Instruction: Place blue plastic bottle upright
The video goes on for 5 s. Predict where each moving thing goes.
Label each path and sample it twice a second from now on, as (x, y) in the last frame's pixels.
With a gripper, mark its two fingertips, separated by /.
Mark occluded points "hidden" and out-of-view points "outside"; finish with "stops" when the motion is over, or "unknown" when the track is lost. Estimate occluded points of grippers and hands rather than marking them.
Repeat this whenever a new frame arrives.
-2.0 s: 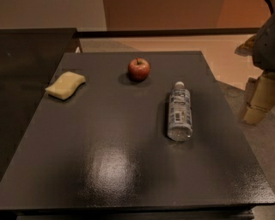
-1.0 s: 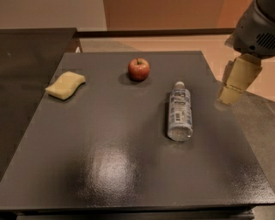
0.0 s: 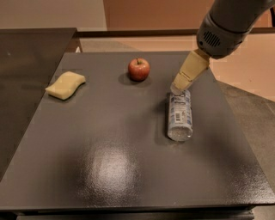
clear plastic water bottle with blue label: (180, 113) (180, 113) (180, 113) (180, 113) (180, 113) (180, 113) (180, 113) (181, 112) (181, 110) (184, 100) (184, 89)
robot gripper: (174, 92)/(218, 56) (164, 90)/(222, 68) (156, 88)/(222, 78) (154, 87)/(222, 81) (152, 91)/(221, 86) (151, 99)/(217, 96) (153, 106)/(210, 104) (163, 109)/(198, 107) (168, 108)/(194, 106) (169, 98)/(196, 96) (169, 87)/(192, 83)

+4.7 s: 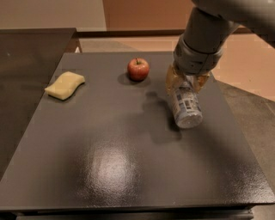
clear plastic water bottle with blue label: (184, 97) (183, 85) (183, 74) (181, 64) (180, 59) (180, 60) (180, 60) (181, 63) (182, 67) (184, 72) (187, 76)
robot gripper: (170, 94)/(196, 92) (169, 84)/(189, 78) (168, 73)/(183, 63) (168, 64)/(179, 54) (168, 61)/(177, 50) (169, 62)/(178, 51) (170, 64)/(179, 51) (172, 69)/(180, 55) (174, 77)/(181, 60) (175, 84)/(184, 66) (178, 88)/(188, 70)

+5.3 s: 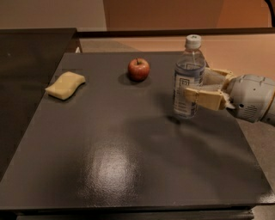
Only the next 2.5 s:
clear plastic water bottle with blue label: (189, 79) (189, 84) (190, 89) (190, 93) stops
robot gripper: (180, 91)/(191, 73) (181, 96)/(191, 77) (181, 100)/(191, 82) (181, 104)/(192, 85) stops

